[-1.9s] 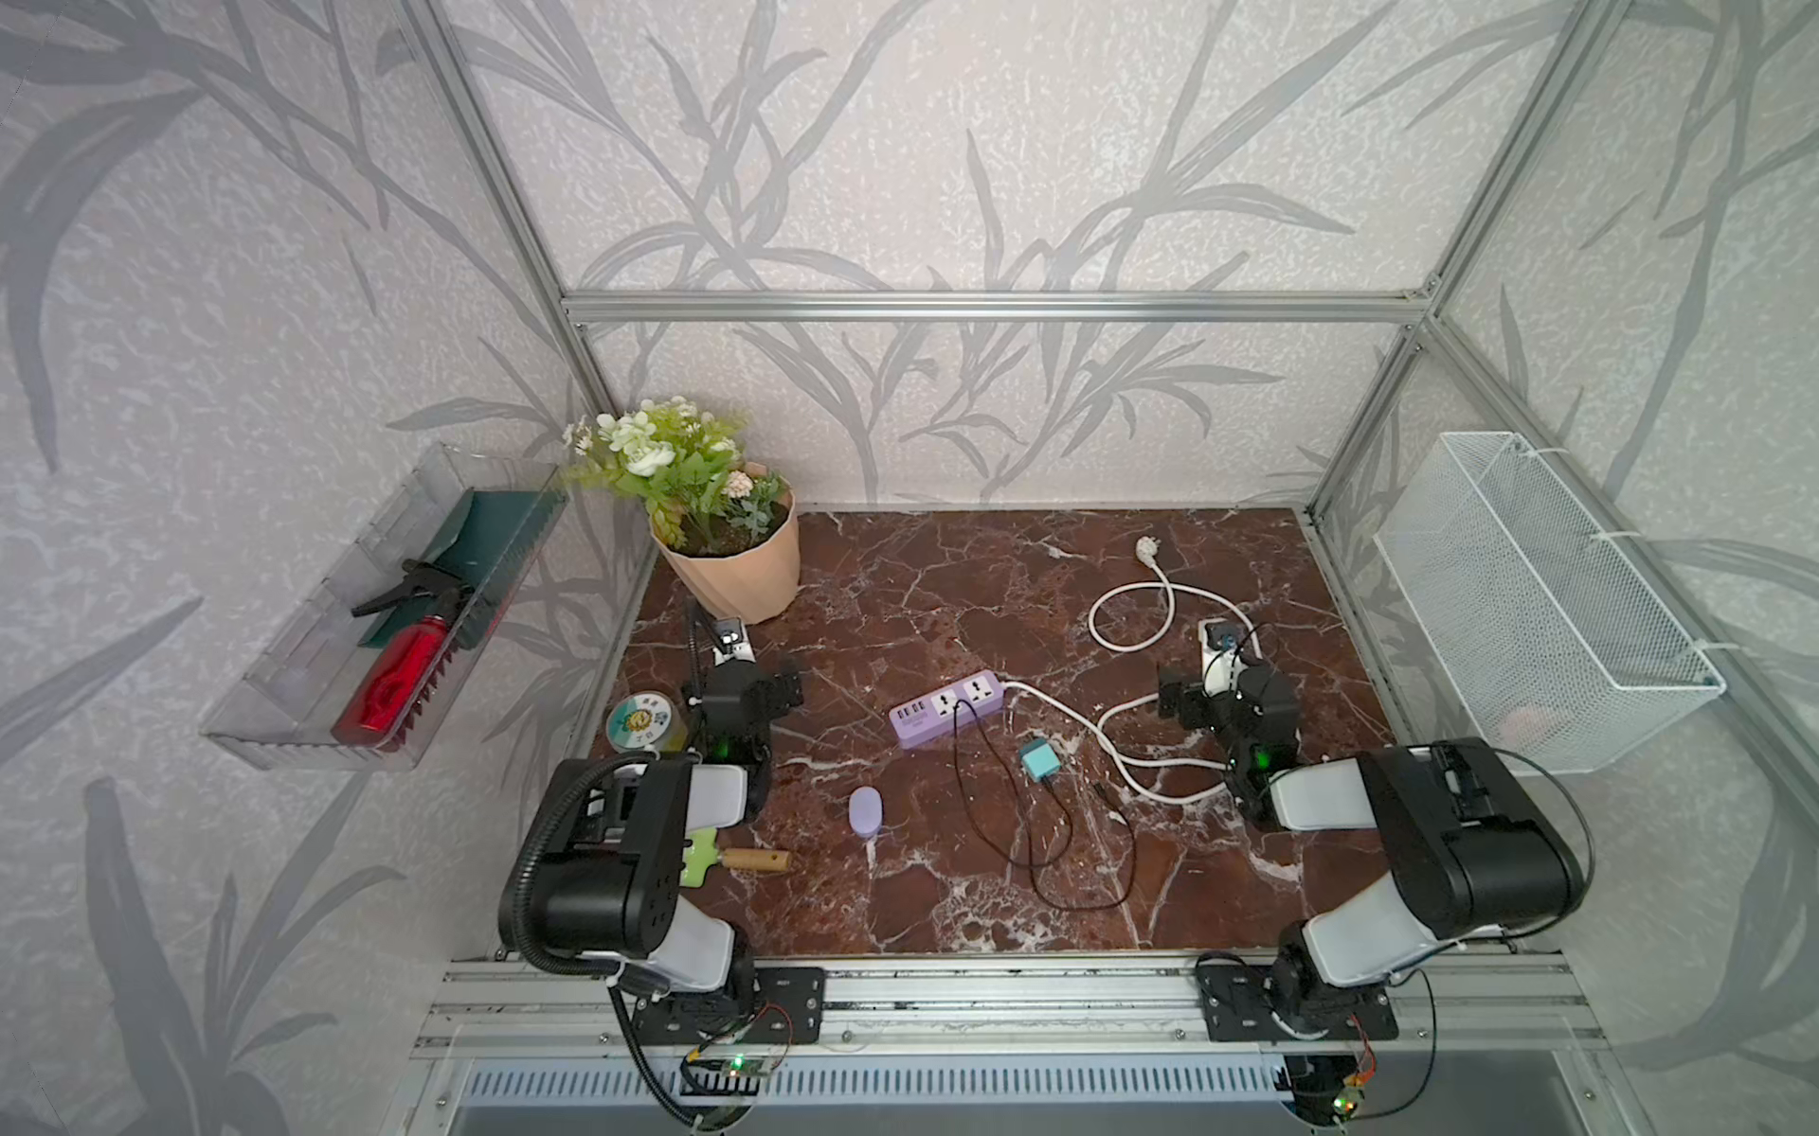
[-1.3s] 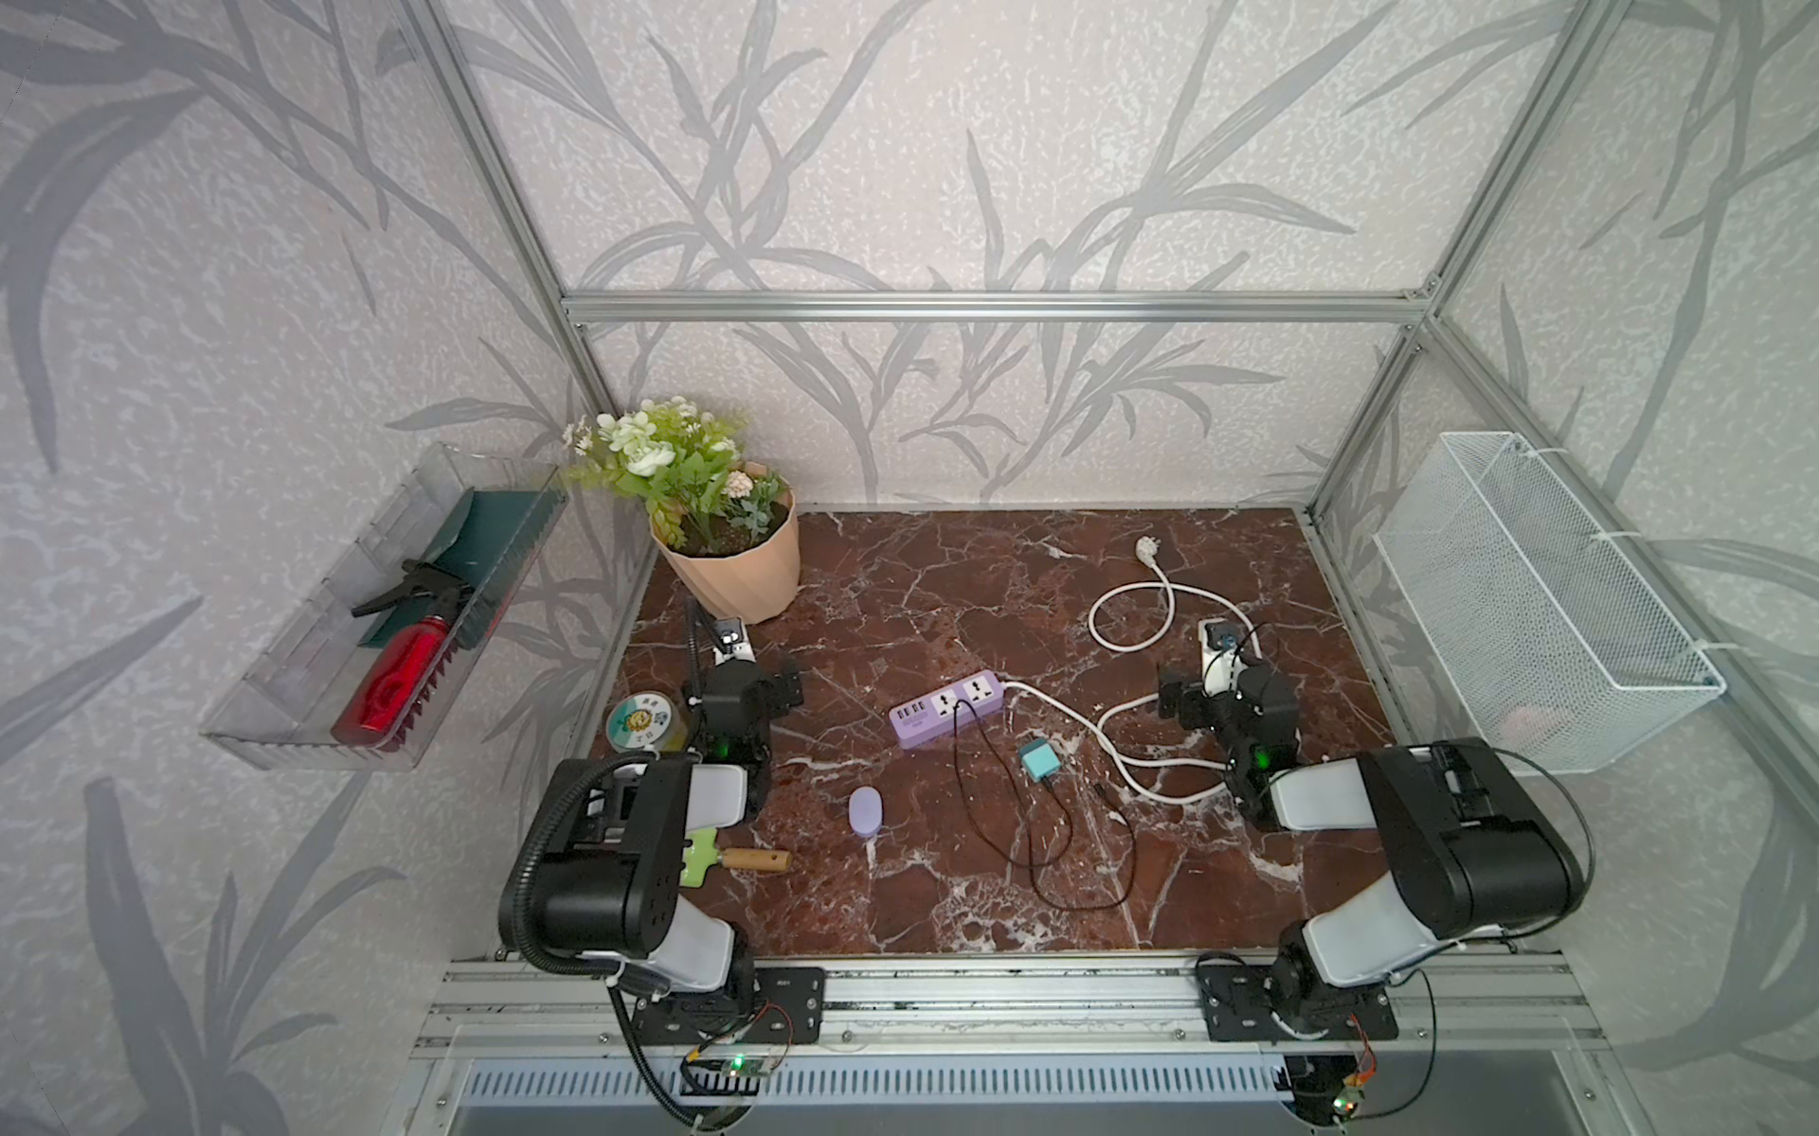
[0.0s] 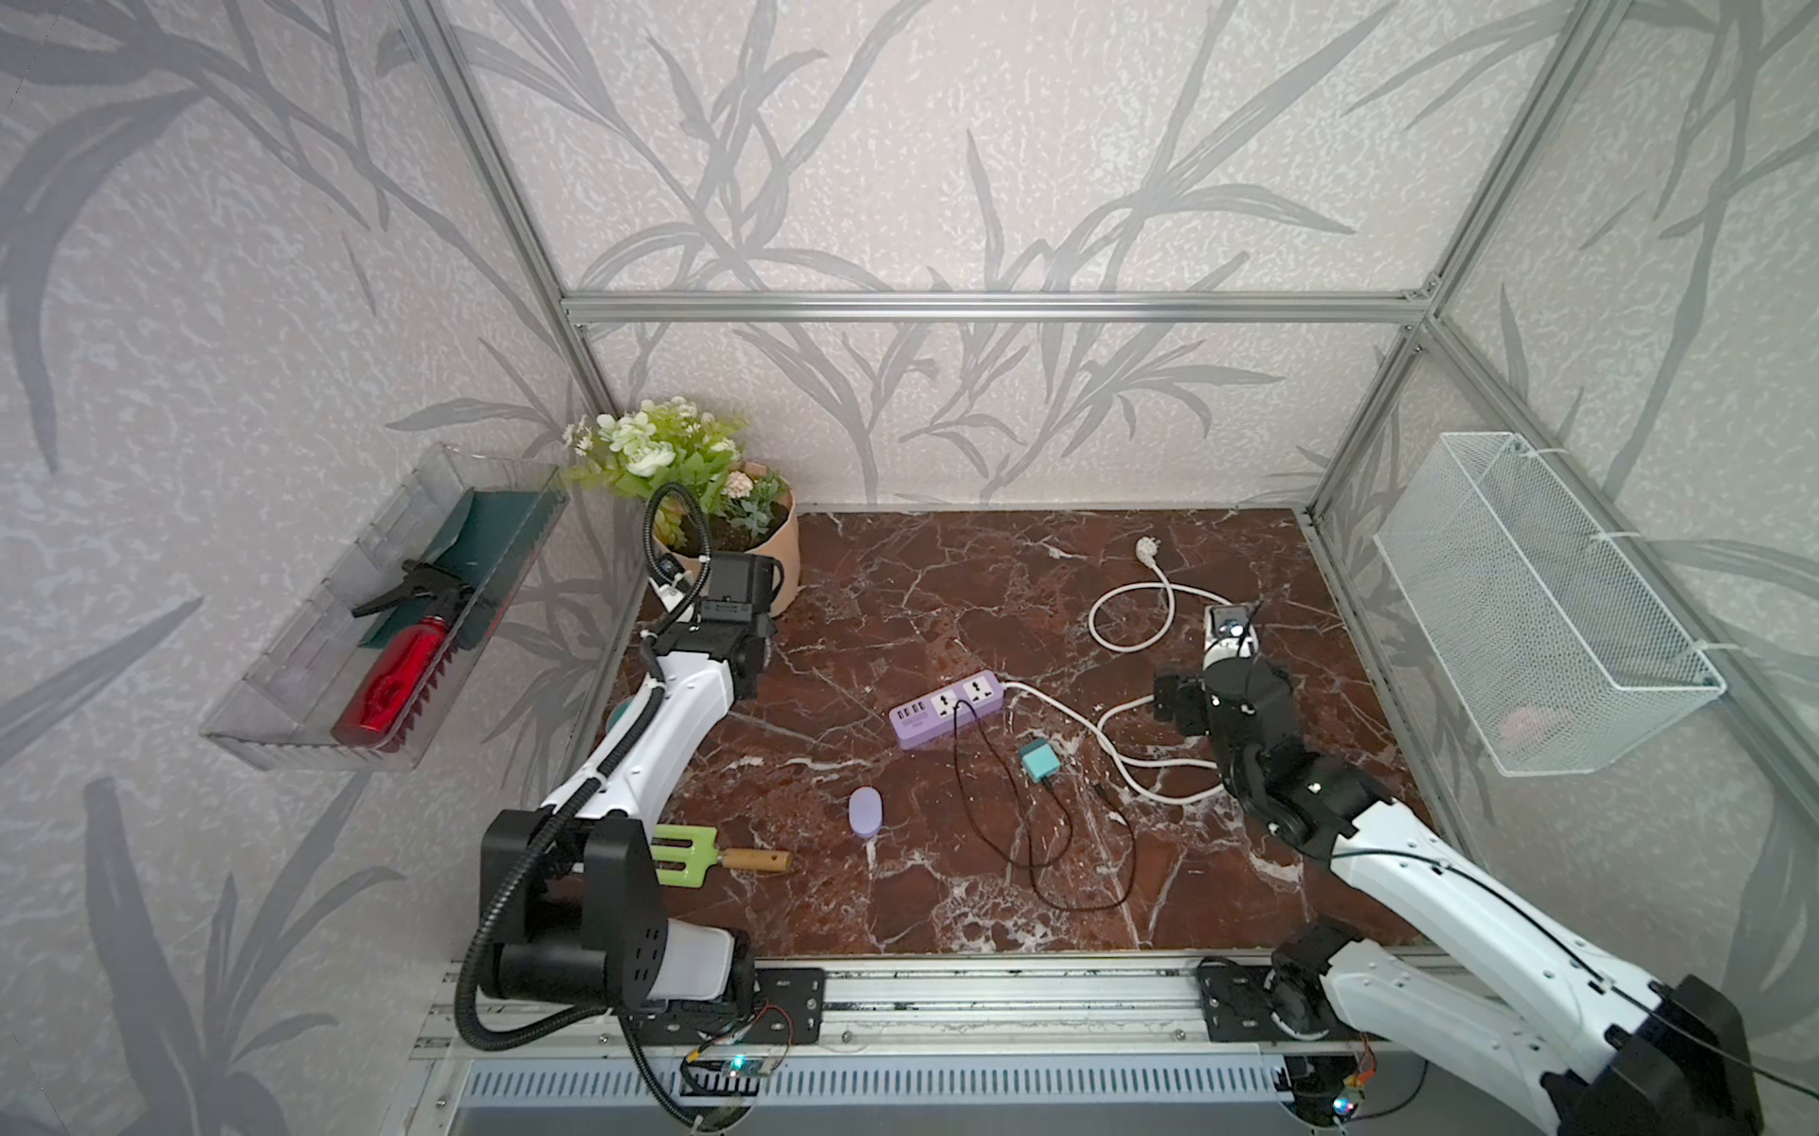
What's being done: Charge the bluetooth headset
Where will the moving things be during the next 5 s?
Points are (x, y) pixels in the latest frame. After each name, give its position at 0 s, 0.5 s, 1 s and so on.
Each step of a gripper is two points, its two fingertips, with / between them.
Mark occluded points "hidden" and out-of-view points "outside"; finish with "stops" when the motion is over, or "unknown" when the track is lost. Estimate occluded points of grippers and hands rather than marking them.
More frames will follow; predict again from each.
teal charger plug: (1040, 761) (1040, 761) (1040, 761) (1036, 756) (1016, 733) (985, 701) (964, 668) (964, 655) (967, 642) (969, 593) (971, 532)
black charging cable: (1043, 824) (1043, 824) (1043, 824) (1042, 823) (1039, 818) (1039, 810) (1042, 800) (1043, 795) (1045, 790) (1052, 774) (1059, 754)
robot's left gripper: (671, 670)/(734, 627) (745, 676)/(808, 638) (796, 660)/(855, 624) (818, 645)/(869, 608) (819, 641)/(868, 602) (870, 621)/(889, 599) (906, 619)/(913, 597) (940, 651)/(949, 632) (963, 647)/(969, 638) (966, 603)/(972, 594) (963, 529)/(968, 522)
robot's right gripper: (1168, 657)/(1247, 656) (1087, 769)/(1122, 752) (1052, 836)/(1084, 813) (1040, 815)/(1062, 800) (1045, 793)/(1048, 792) (1007, 721)/(1009, 718) (989, 713)/(990, 711) (987, 685)/(988, 682) (990, 678)/(997, 660) (1039, 638)/(1058, 618) (974, 655)/(988, 652)

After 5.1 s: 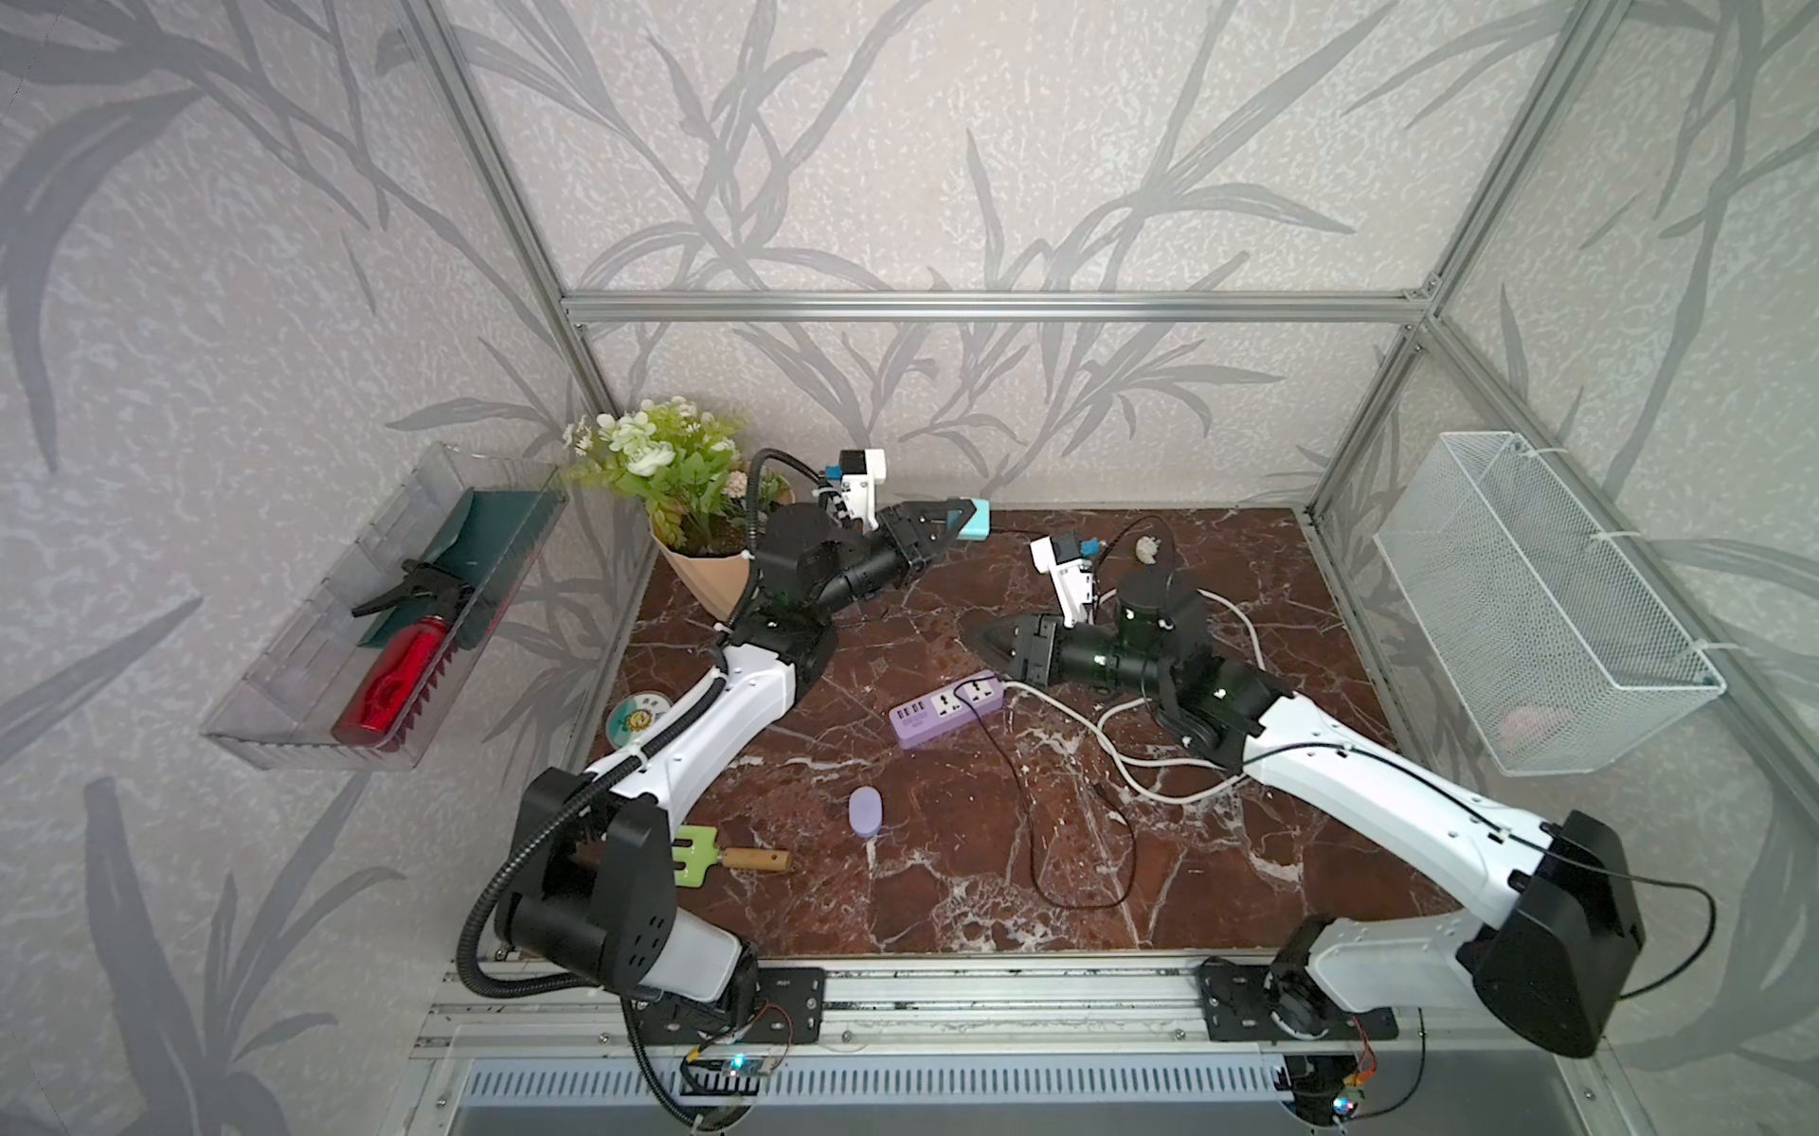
teal charger plug: (972, 520) (978, 511) (985, 495) (989, 488) (989, 488) (986, 514) (1052, 537) (994, 642) (976, 646) stops
robot's left gripper: (965, 525)/(969, 518) (971, 516)/(975, 510) (981, 503)/(982, 495) (987, 497)/(987, 490) (987, 492)/(987, 485) (987, 513)/(987, 480) (915, 585)/(932, 547) (904, 661)/(926, 624) (915, 703)/(915, 702) (936, 767)/(936, 767) (921, 747)/(921, 747)
robot's right gripper: (970, 637)/(983, 636) (987, 543)/(999, 547) (986, 516)/(996, 522) (992, 496)/(1002, 502) (995, 483)/(999, 487) (995, 502)/(1003, 505) (1053, 529)/(1067, 526) (983, 643)/(991, 632) (972, 657)/(975, 643) stops

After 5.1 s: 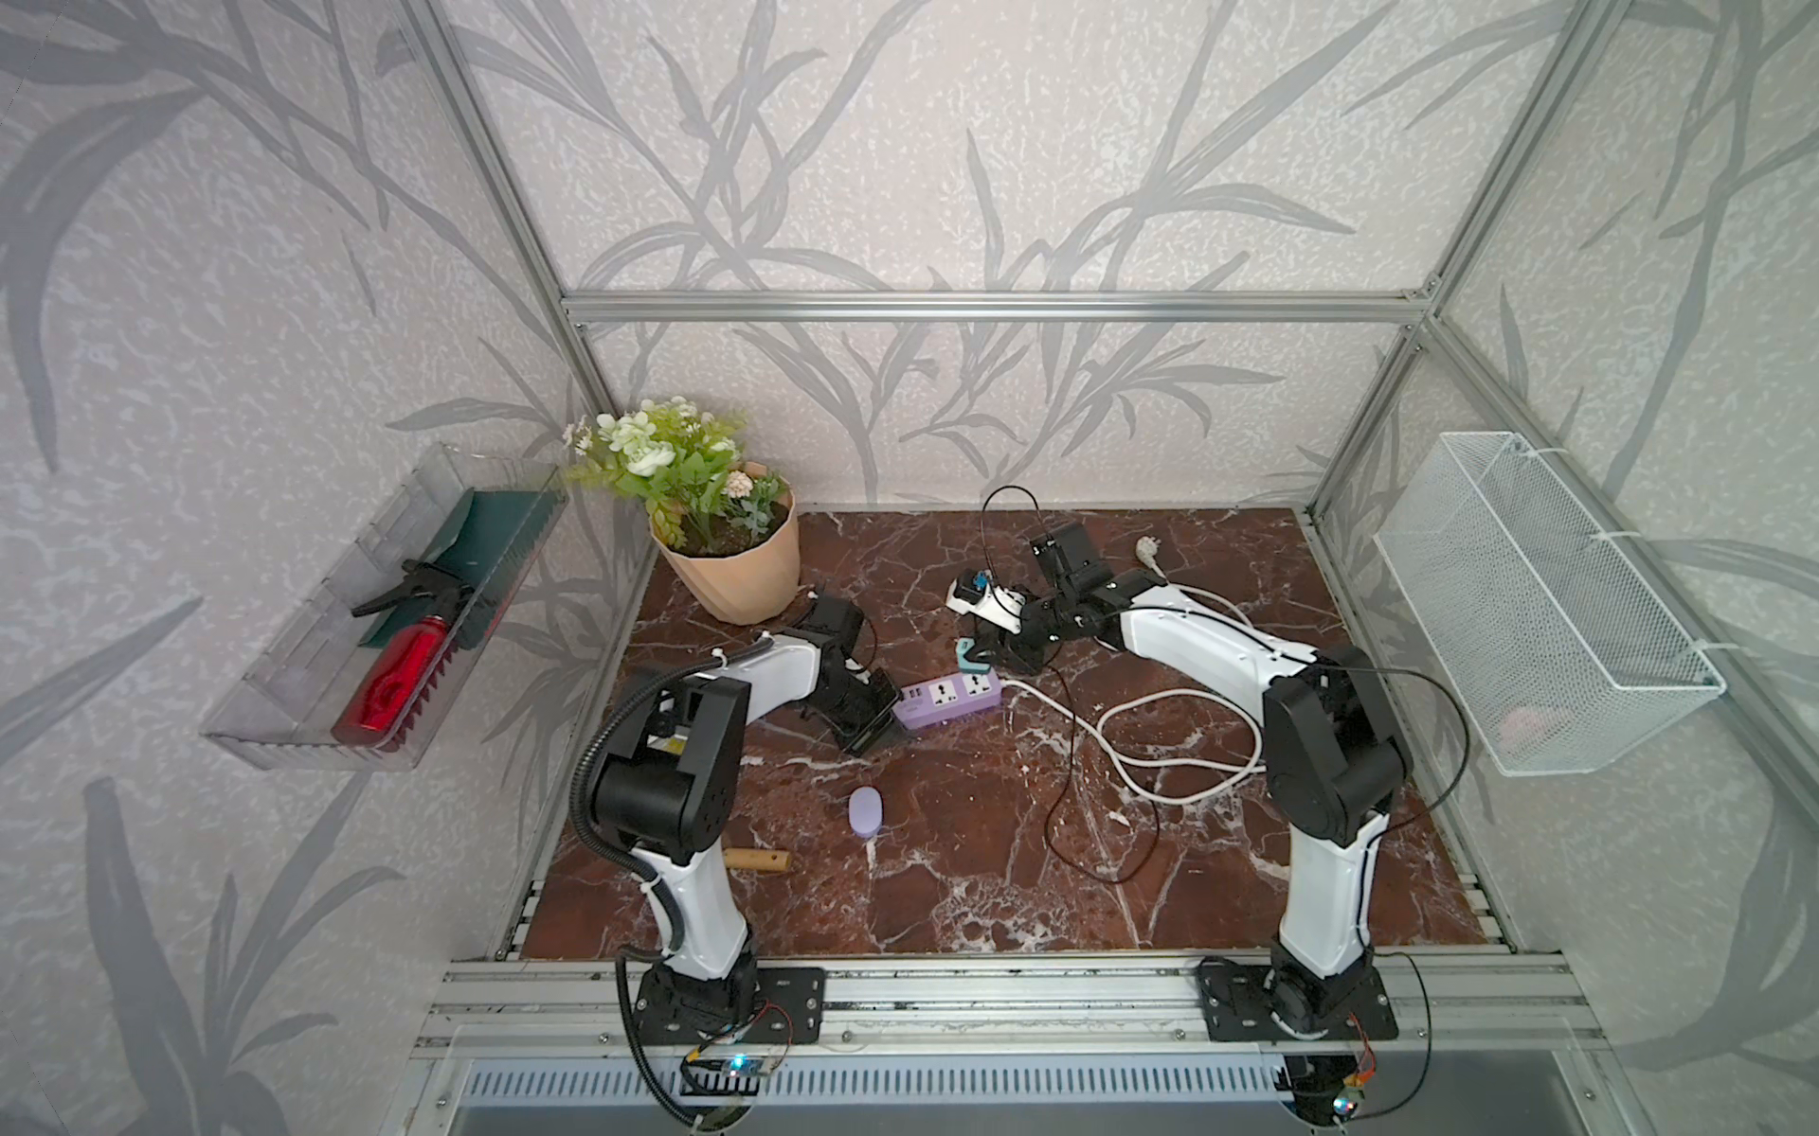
robot's left gripper: (914, 738)/(914, 738) (918, 673)/(941, 652) (943, 652)/(960, 641) (935, 676)/(940, 671) (913, 684)/(928, 668) (927, 665)/(938, 650) (941, 668)/(947, 643) (938, 664)/(942, 629) (935, 661)/(937, 631) (936, 662)/(938, 639) (918, 669)/(919, 650)
robot's right gripper: (968, 656)/(970, 641) (969, 659)/(971, 645) (968, 642)/(969, 628) (960, 655)/(960, 641) (945, 664)/(945, 650) (947, 676)/(947, 662) (946, 667)/(948, 651) (944, 660)/(947, 644) (946, 657)/(950, 641) (942, 655)/(945, 639) (932, 670)/(934, 654)

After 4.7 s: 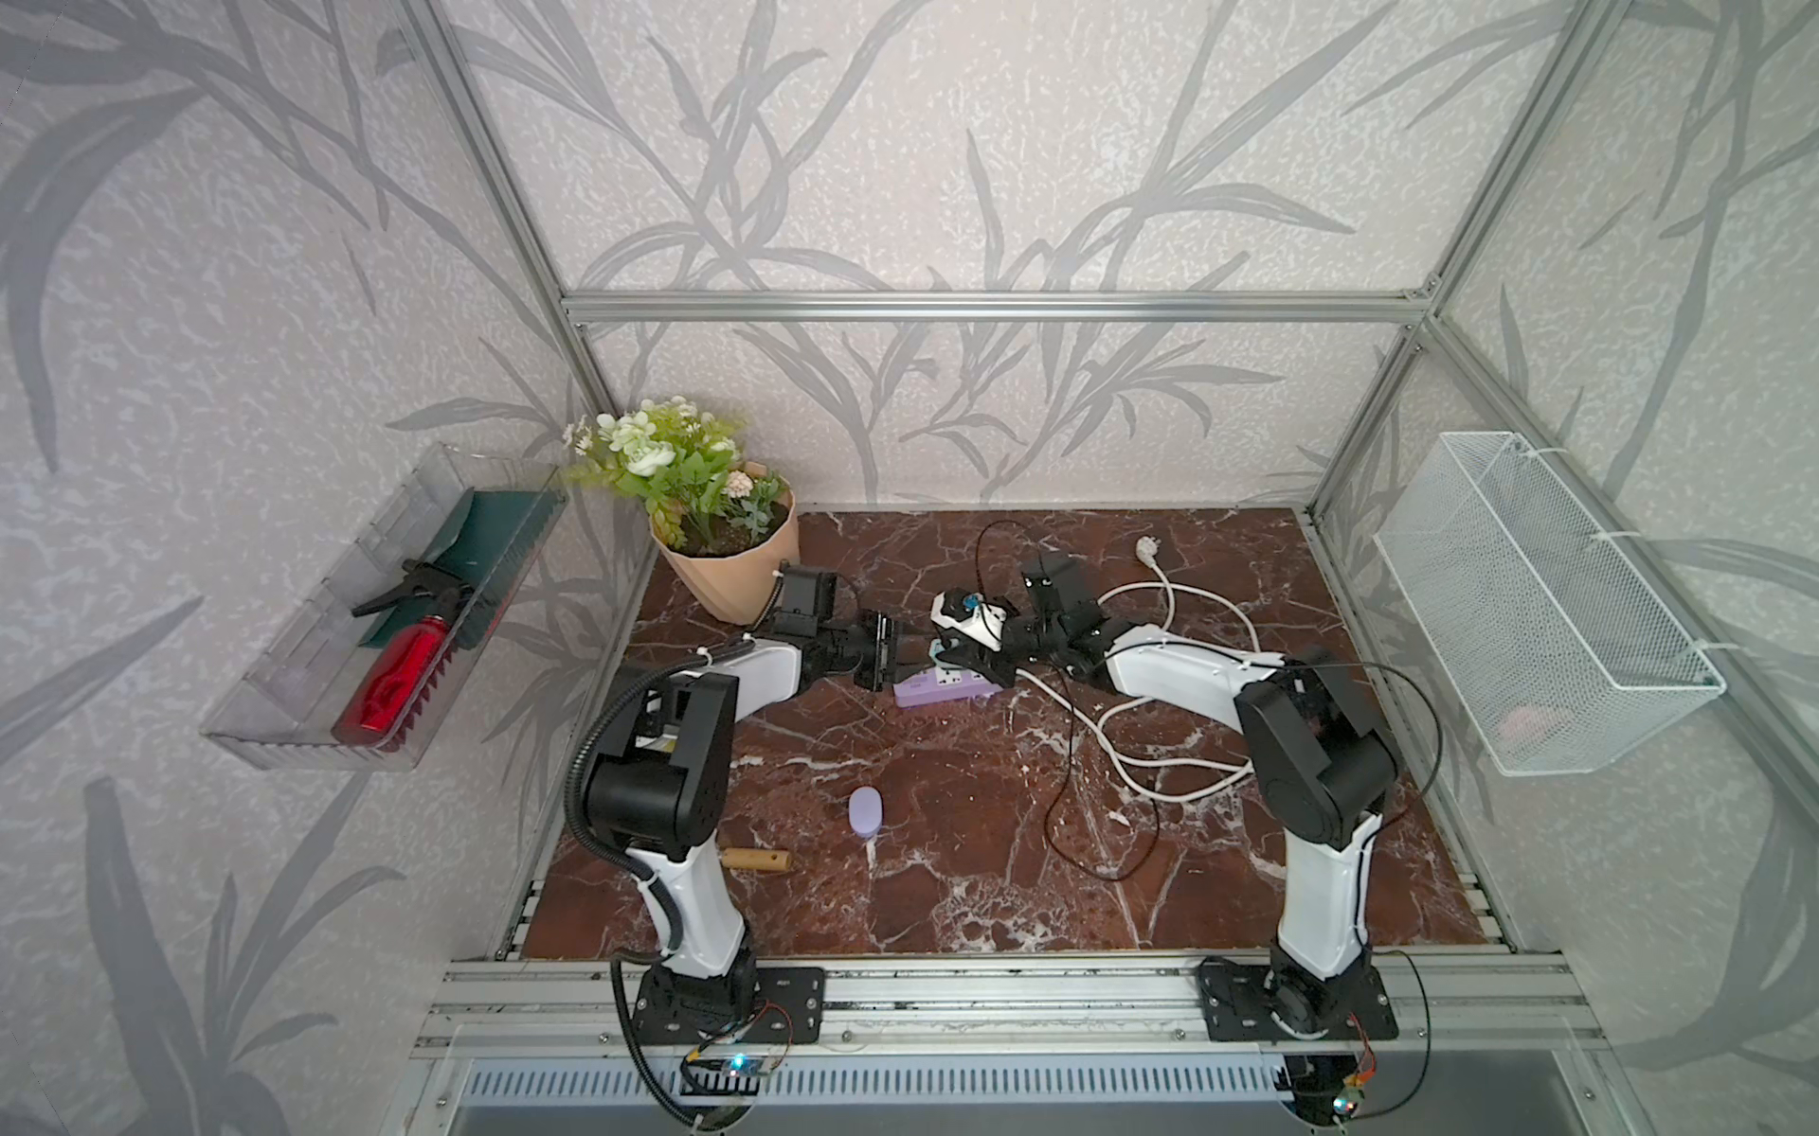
robot's left gripper: (931, 664)/(932, 639) (915, 667)/(916, 654) (900, 677)/(901, 673) (899, 681)/(899, 677) (899, 681)/(899, 677) (898, 681)/(898, 677) (896, 680)/(897, 676) (896, 678)/(896, 674) (927, 646)/(929, 638) (944, 662)/(946, 655) (945, 661)/(947, 655)
robot's right gripper: (938, 657)/(941, 641) (931, 678)/(934, 663) (936, 658)/(939, 645) (937, 655)/(940, 642) (932, 660)/(935, 647) (933, 664)/(934, 650) (941, 665)/(943, 650) (950, 663)/(951, 648) (955, 664)/(957, 650) (960, 669)/(963, 653) (976, 692)/(978, 684)

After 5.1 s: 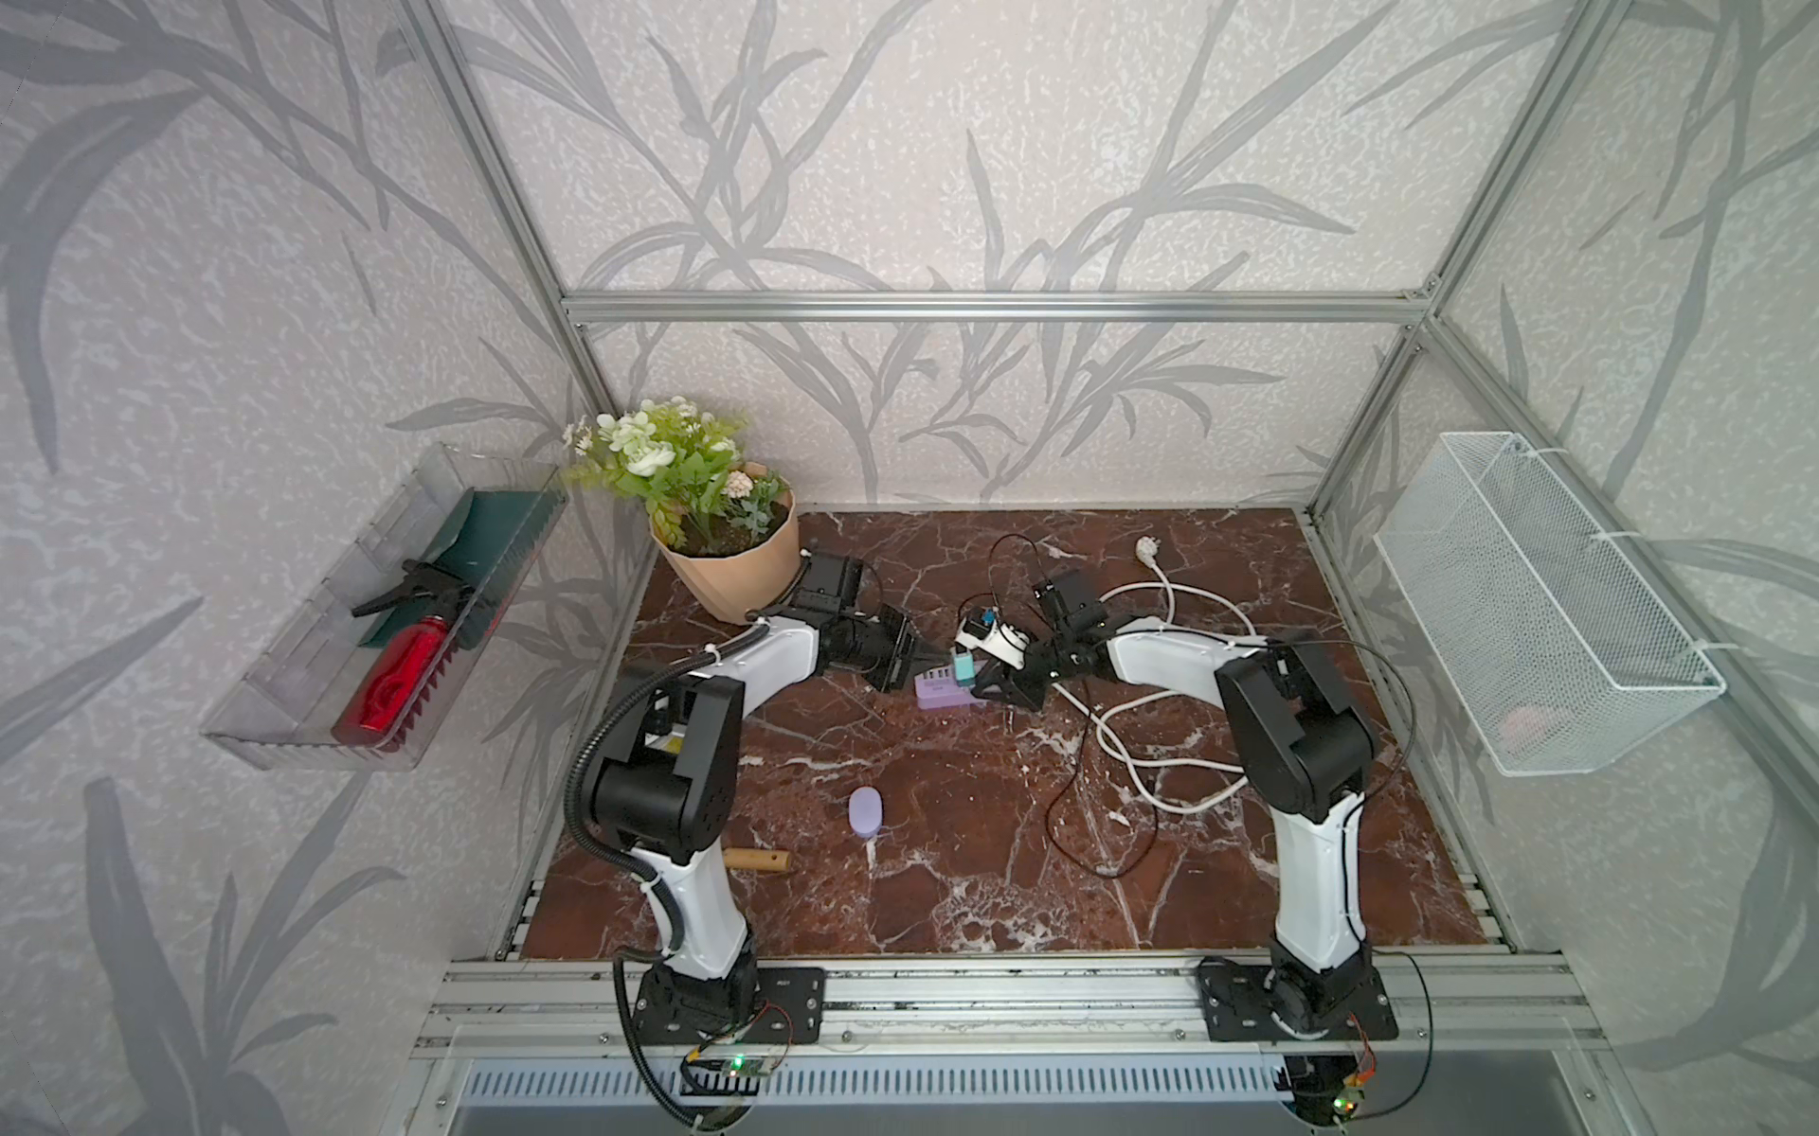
robot's left gripper: (945, 662)/(947, 655) (948, 664)/(949, 659) (946, 665)/(947, 659) (938, 667)/(939, 661) (930, 678)/(931, 673) (926, 679)/(928, 674) (923, 679)/(924, 673) (921, 679)/(922, 674) (920, 687)/(921, 682) (908, 701)/(909, 695) (901, 707)/(902, 701)
robot's right gripper: (975, 693)/(978, 682) (982, 707)/(997, 684) (967, 766)/(978, 760) (965, 587)/(984, 575) (977, 657)/(1007, 644) (965, 665)/(997, 655) (959, 682)/(989, 676) (959, 673)/(972, 670) (950, 667)/(961, 657) (950, 685)/(952, 669) (959, 662)/(958, 646)

